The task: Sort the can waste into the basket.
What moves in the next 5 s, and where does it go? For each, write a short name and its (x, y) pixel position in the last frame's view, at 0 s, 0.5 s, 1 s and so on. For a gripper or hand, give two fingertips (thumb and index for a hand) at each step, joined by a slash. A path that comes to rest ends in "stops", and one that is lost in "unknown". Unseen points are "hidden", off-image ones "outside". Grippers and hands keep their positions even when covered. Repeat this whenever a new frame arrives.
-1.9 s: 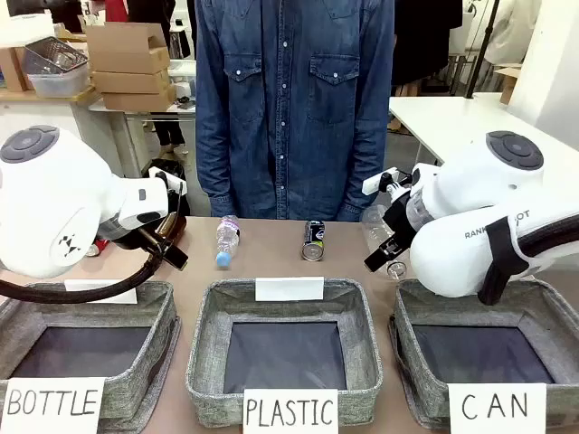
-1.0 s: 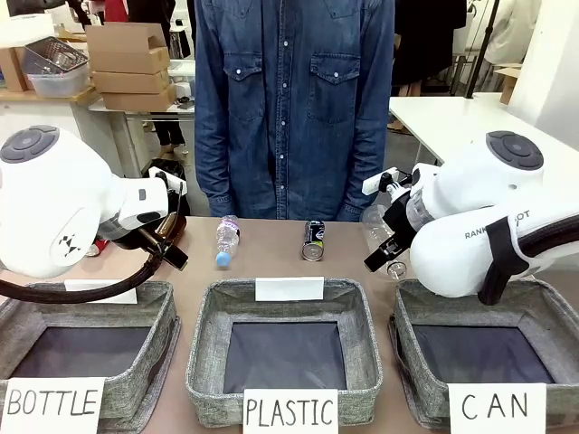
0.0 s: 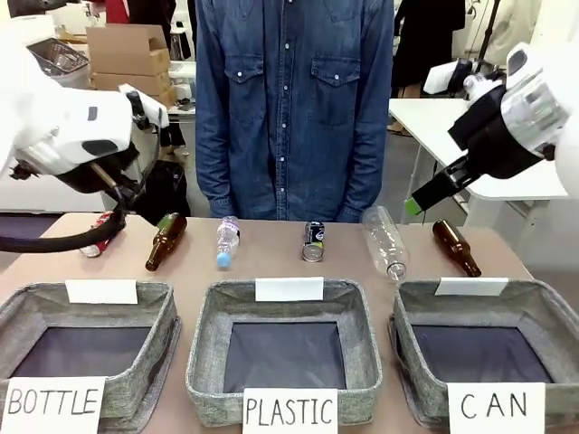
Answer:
small plastic bottle with blue cap: (226, 241) (226, 241) (226, 241) (226, 241) (223, 243) (228, 230) (257, 158) (271, 131) (272, 192) (265, 341) (252, 354)
hand on the left: outside outside outside outside outside (239, 226)/(236, 232) (245, 152)/(268, 171) (251, 127)/(285, 145) (261, 182)/(285, 194) (274, 307)/(277, 322) (279, 296)/(281, 317)
robot's left gripper: (163, 221)/(130, 194) (144, 244)/(137, 237) (81, 159)/(95, 193) (77, 160)/(92, 195) (60, 170)/(58, 191) (75, 203)/(48, 191) (76, 208)/(52, 199) (100, 236)/(83, 221) (103, 237)/(85, 227) (107, 239)/(88, 230) (105, 239)/(99, 237)
robot's right gripper: (446, 184)/(409, 205) (455, 221)/(433, 211) (509, 196)/(513, 144) (506, 199)/(511, 147) (512, 204)/(516, 152) stops

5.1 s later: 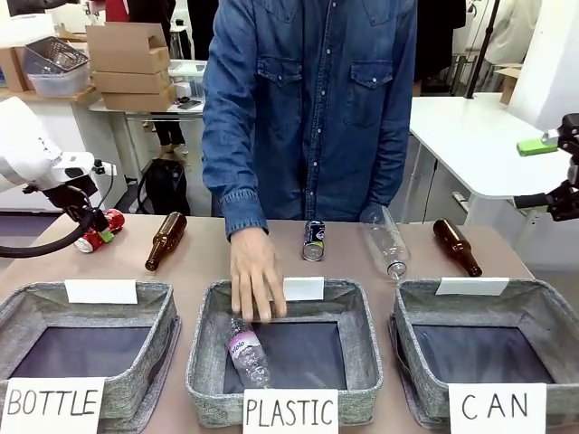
crushed red can: (100, 231) (101, 225) (87, 225) (48, 270) (48, 265) (215, 268) (426, 277) (482, 279) (500, 280) (491, 309) (476, 345)
large clear plastic bottle: (385, 241) (385, 241) (385, 241) (385, 241) (385, 241) (385, 241) (385, 241) (384, 237) (384, 232) (356, 182) (321, 120)
hand on the left: (280, 294)/(282, 316) (262, 207)/(261, 217) (237, 220)/(230, 230) outside outside outside outside outside outside outside outside
robot's left gripper: (104, 239)/(102, 237) (107, 237)/(99, 233) (98, 222)/(93, 219) (44, 281)/(58, 268) (43, 285)/(56, 272) (178, 281)/(187, 268) (443, 302)/(438, 284) (494, 296)/(487, 280) (498, 305)/(491, 287) (504, 302)/(490, 270) (510, 315)/(489, 275)
robot's right gripper: (513, 203)/(517, 150) (514, 203)/(517, 150) (513, 203)/(517, 150) (513, 203)/(517, 150) (513, 203)/(516, 151) (532, 203)/(533, 151) outside outside stops

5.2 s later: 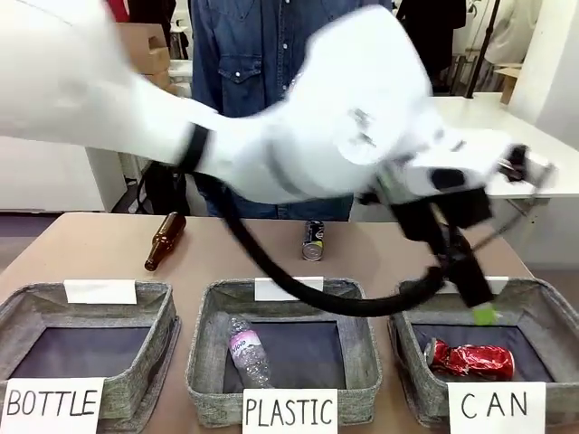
brown glass bottle: (166, 241) (166, 241) (166, 241) (166, 241) (166, 241) (166, 241) (166, 241) (166, 241) (166, 241) (166, 241) (188, 231)
small plastic bottle with blue cap: (250, 356) (250, 356) (250, 356) (250, 356) (243, 350) (239, 345) stops
large clear plastic bottle: (308, 95) (308, 135) (308, 176) (300, 276) (295, 341) stops
hand on the left: outside outside outside (228, 221)/(221, 231) (228, 221)/(221, 231) outside outside outside outside (228, 200)/(227, 208) (218, 212)/(196, 223)
hand on the right: outside outside (313, 156)/(332, 194) (302, 245)/(324, 278) (288, 324)/(312, 351) (306, 255)/(317, 275) (328, 209)/(331, 223) (337, 222)/(344, 231) outside outside outside
robot's left gripper: (493, 319)/(469, 278) (310, 249)/(286, 225) (108, 181)/(98, 212) outside/(23, 158) (40, 122)/(54, 178) (34, 122)/(48, 179) stops
robot's right gripper: outside outside (500, 172)/(508, 106) (498, 161)/(503, 93) (495, 162)/(499, 94) (495, 162)/(499, 94) (479, 166)/(470, 108) (420, 170)/(381, 157) (412, 184)/(371, 175) (353, 211)/(316, 204) (339, 253)/(303, 256)

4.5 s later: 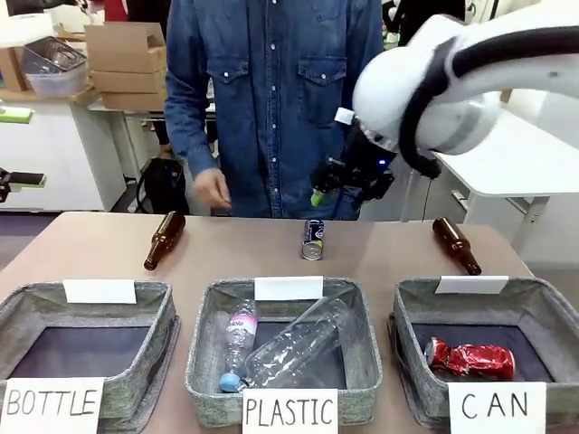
brown glass bottle: (166, 241) (188, 231) (237, 152) (271, 90) (231, 125) (116, 284) (82, 344) (67, 350) (68, 348) stops
brown glass bottle: (456, 246) (456, 246) (456, 246) (456, 246) (456, 246) (456, 246) (456, 246) (456, 246) (456, 246) (442, 231) (418, 207)
hand on the left: (228, 200)/(227, 208) (218, 212)/(196, 223) (239, 138)/(249, 161) (258, 85)/(294, 91) (224, 112)/(255, 130) (131, 261)/(107, 292) (100, 323)/(67, 356) (151, 241)/(124, 258) outside outside outside
robot's right gripper: (353, 211)/(316, 204) (339, 253)/(303, 256) (350, 243)/(314, 235) (460, 217)/(430, 186) (435, 219)/(405, 191) (402, 210)/(370, 187) (353, 239)/(317, 234) (337, 253)/(302, 254) (329, 251)/(294, 252) (323, 248)/(294, 247) (308, 248)/(304, 248)

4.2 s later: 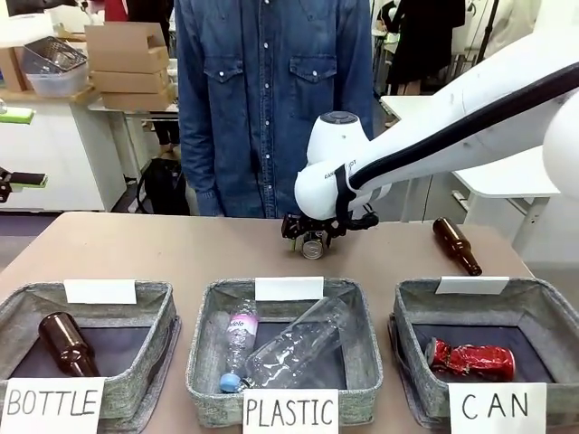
black drink can: (313, 240) (316, 235) (318, 231) (321, 227) (324, 223) (326, 219) (329, 215) (342, 217) (495, 262) (522, 242) (497, 256)
brown glass bottle: (456, 246) (432, 221) (408, 197) (384, 172) (360, 148) (336, 123) (312, 98) (295, 74) (299, 73) (290, 75) (255, 67)
hand on the left: outside outside outside outside outside outside outside outside (261, 186)/(256, 200) (280, 64)/(295, 96) (265, 59)/(275, 93)
hand on the right: outside outside outside outside outside outside outside (312, 75)/(299, 79) (316, 74)/(303, 78) (308, 74)/(298, 78) (308, 136)/(294, 146)
robot's right gripper: (326, 247)/(292, 247) (319, 247)/(295, 247) (314, 247)/(299, 247) (310, 243)/(295, 242) (311, 217)/(296, 214) (313, 217)/(298, 214) (316, 218)/(301, 214) (343, 237)/(330, 231) (478, 283)/(470, 277) (518, 259)/(502, 254) (488, 265)/(471, 261)

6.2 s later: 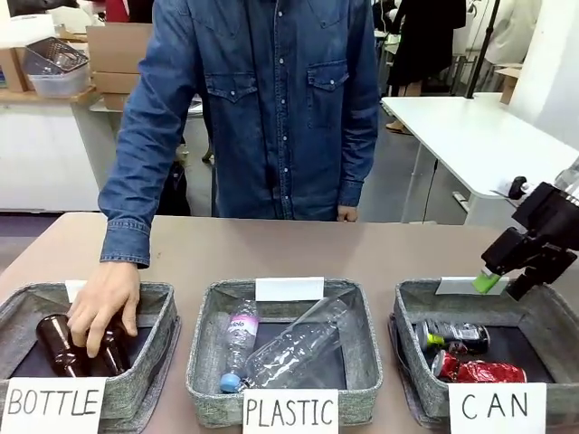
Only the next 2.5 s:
hand on the left: (133, 334)/(92, 354) (138, 298)/(105, 315) (226, 229)/(213, 234) outside outside outside
robot's left gripper: outside outside (16, 137)/(40, 194) (50, 151)/(72, 205) (41, 145)/(65, 200) (41, 145)/(65, 200)
robot's right gripper: (509, 298)/(478, 290) (510, 293)/(476, 280) (468, 226)/(464, 171) (459, 173)/(473, 107) (462, 183)/(473, 117) (463, 182)/(474, 117)

